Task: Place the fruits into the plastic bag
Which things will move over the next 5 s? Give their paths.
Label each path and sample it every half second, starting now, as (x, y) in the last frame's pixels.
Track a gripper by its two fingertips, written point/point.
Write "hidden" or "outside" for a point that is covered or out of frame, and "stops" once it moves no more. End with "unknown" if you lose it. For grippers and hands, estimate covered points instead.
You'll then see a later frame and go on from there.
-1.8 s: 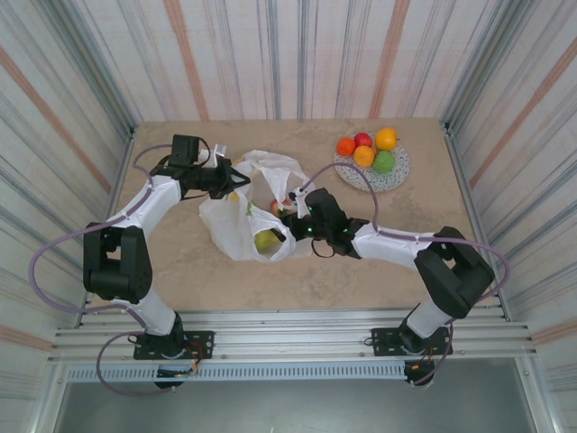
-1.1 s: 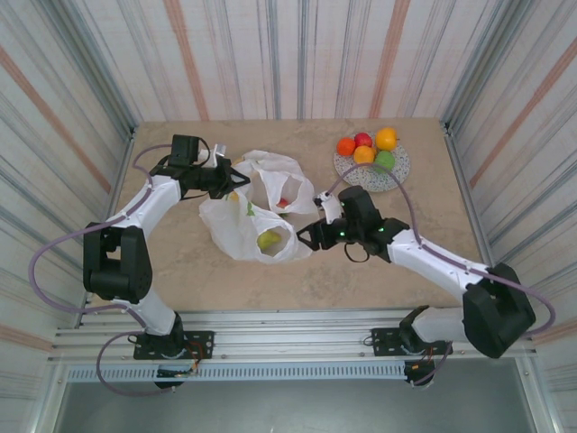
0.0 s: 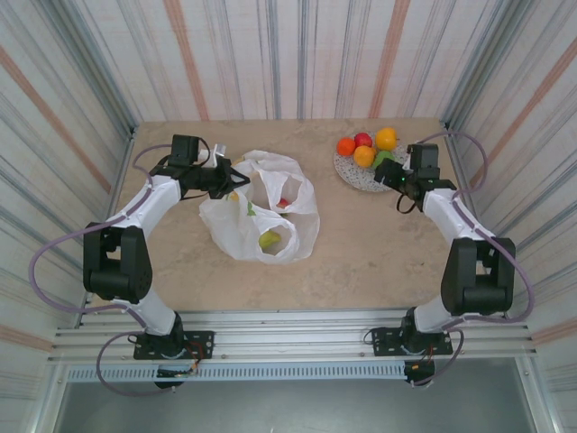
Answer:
green round fruit: (383, 161) (383, 161) (383, 162) (385, 163) (387, 164) (389, 165) (369, 183) (334, 212) (306, 235) hidden (269, 202)
robot's right gripper: (377, 170)/(403, 182) (390, 159)/(413, 174) (390, 157)/(412, 170) (381, 152)/(402, 163) (377, 154)/(396, 164) (378, 159)/(394, 167) (381, 160)/(396, 167) (318, 221)/(334, 220) (289, 235)/(303, 231) (271, 214)/(286, 212) (259, 201)/(274, 199)

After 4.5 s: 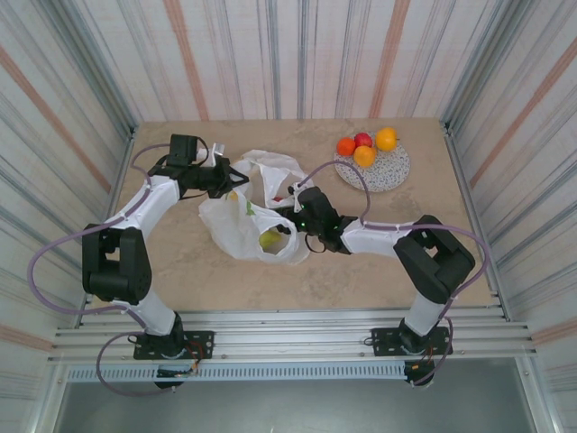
green round fruit: hidden (269, 202) (261, 196) hidden hidden (266, 183) (264, 183) (261, 189) stops
robot's right gripper: (271, 215)/(286, 212) (259, 201)/(274, 199) (249, 190)/(264, 190) (239, 195)/(259, 195) (239, 200)/(263, 199) (249, 210)/(270, 205) (273, 224)/(289, 214) (295, 223)/(311, 213) (302, 217)/(316, 212) (335, 172)/(358, 176) (356, 154)/(383, 158)

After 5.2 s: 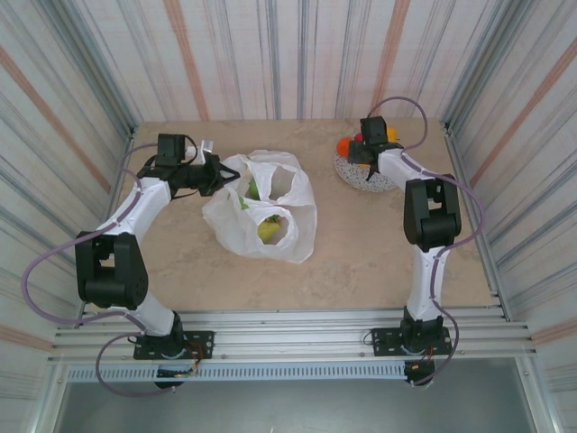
light orange fruit: (363, 156) hidden hidden hidden hidden (320, 231) (306, 231) (302, 232) hidden hidden hidden
robot's right gripper: (356, 152)/(384, 152) (349, 156)/(375, 150) (352, 154)/(374, 145) (356, 157)/(372, 150) (358, 160)/(377, 156) (316, 219)/(332, 214) (288, 231)/(302, 225) (291, 231)/(305, 225) (264, 219)/(278, 213) (245, 201)/(261, 198) (228, 204)/(247, 201)

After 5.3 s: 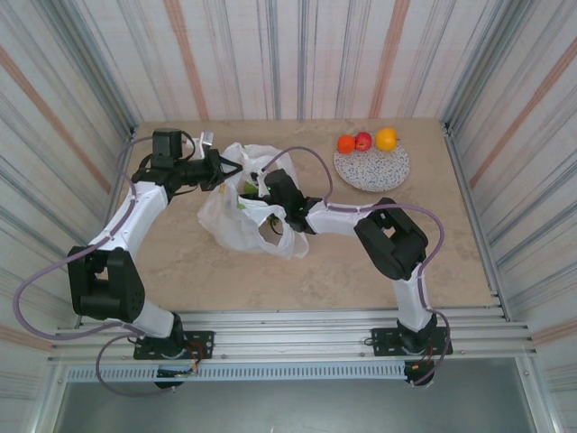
robot's right gripper: (228, 205)/(250, 202) (243, 205)/(262, 201) (262, 213)/(276, 206) (282, 210)/(297, 200) (314, 188)/(338, 180) (348, 150)/(376, 156) (335, 138)/(360, 138) (331, 134)/(353, 133) (334, 140)/(354, 137) (336, 144)/(354, 140) (336, 145)/(351, 141)

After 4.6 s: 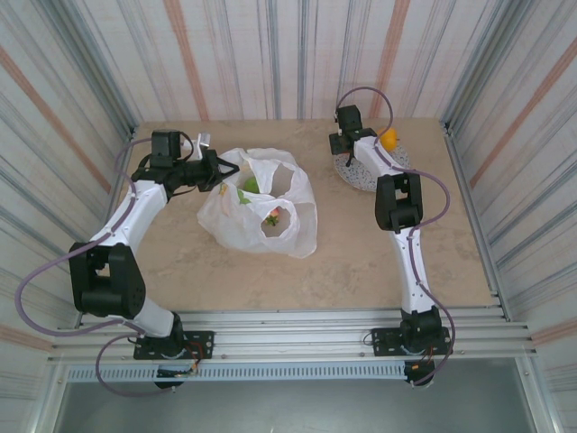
robot's right gripper: (336, 144)/(354, 140) (335, 144)/(349, 141) (329, 157)/(345, 153) (306, 227)/(319, 219) (282, 223)/(294, 215) (250, 209)/(263, 201) (234, 208)/(251, 197) (248, 205)/(268, 194) (271, 218)/(285, 208) (294, 214)/(306, 204) (343, 162)/(372, 161)

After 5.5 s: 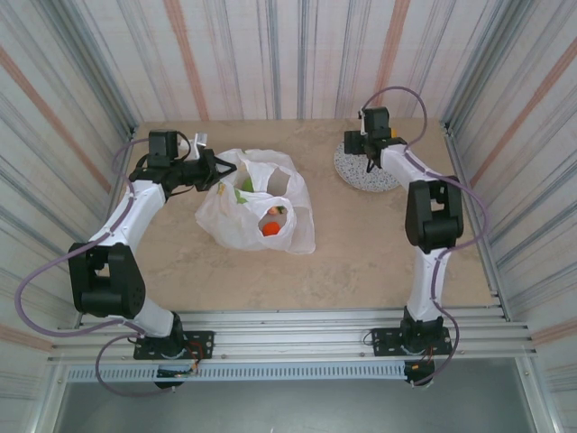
red apple: hidden (362, 142) (362, 142) hidden hidden hidden (308, 211) (281, 201) (260, 197) (260, 214) (261, 225)
robot's right gripper: (349, 140)/(376, 139) (349, 137)/(373, 132) (350, 136)/(368, 130) (351, 143)/(370, 137) (351, 148)/(365, 142) (324, 177)/(339, 172) (302, 232)/(314, 223) (277, 226)/(289, 218) (243, 198)/(259, 191) (248, 205)/(267, 197) (280, 213)/(296, 202)

